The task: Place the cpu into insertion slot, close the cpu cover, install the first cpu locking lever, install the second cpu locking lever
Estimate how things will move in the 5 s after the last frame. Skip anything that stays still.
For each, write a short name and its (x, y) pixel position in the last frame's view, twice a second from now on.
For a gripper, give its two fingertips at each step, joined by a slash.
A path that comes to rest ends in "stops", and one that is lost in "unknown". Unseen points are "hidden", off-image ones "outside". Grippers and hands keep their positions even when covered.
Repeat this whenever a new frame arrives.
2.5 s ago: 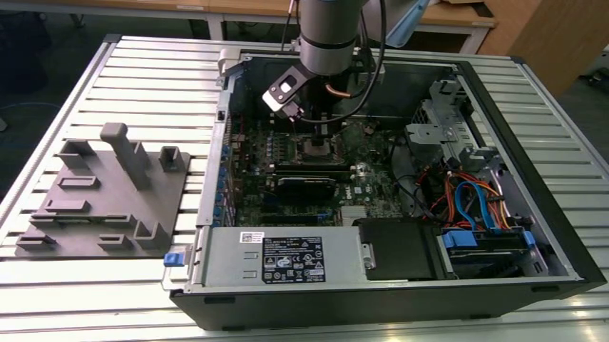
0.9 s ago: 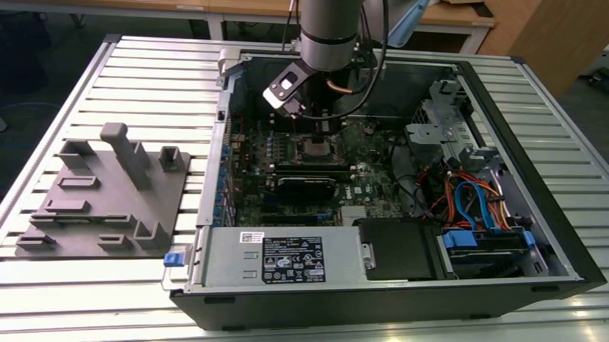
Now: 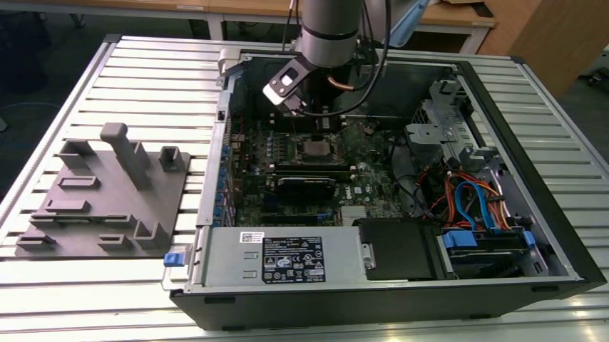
gripper: (316, 144)/(316, 144) (315, 144)/(315, 144) (315, 144)/(315, 144) (315, 142)/(315, 142) (316, 141)/(316, 141) (316, 140)/(316, 140) (316, 140)/(316, 140) (316, 139)/(316, 139) (317, 135)/(316, 135) (317, 133)/(317, 133) (317, 131)/(317, 130)

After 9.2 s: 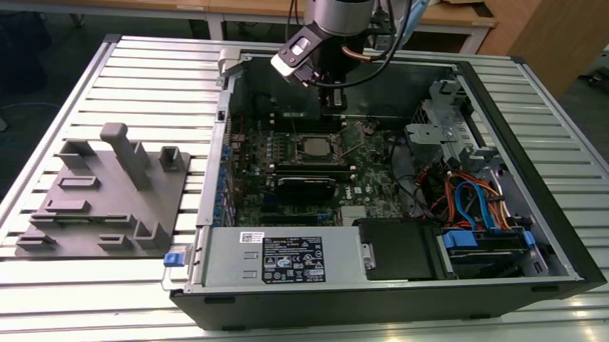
gripper: (324, 127)/(324, 127) (325, 127)/(325, 127) (327, 127)/(327, 127) (329, 127)/(329, 127) (330, 127)/(330, 127) (332, 127)/(332, 127) (333, 127)/(333, 127) stops

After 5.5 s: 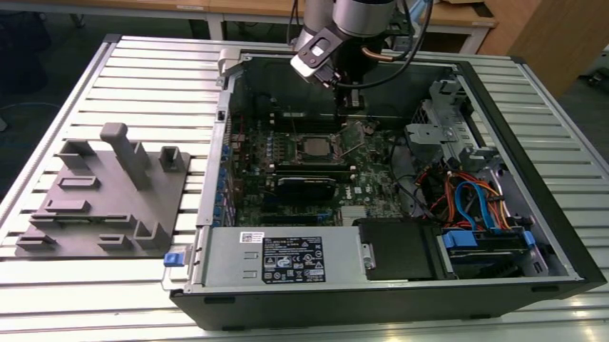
gripper: (338, 127)/(338, 127) (338, 127)/(338, 127) (339, 127)/(339, 127) (342, 127)/(342, 127) (345, 127)/(345, 127) (346, 128)/(346, 128) (349, 128)/(349, 128) (351, 128)/(351, 128) stops

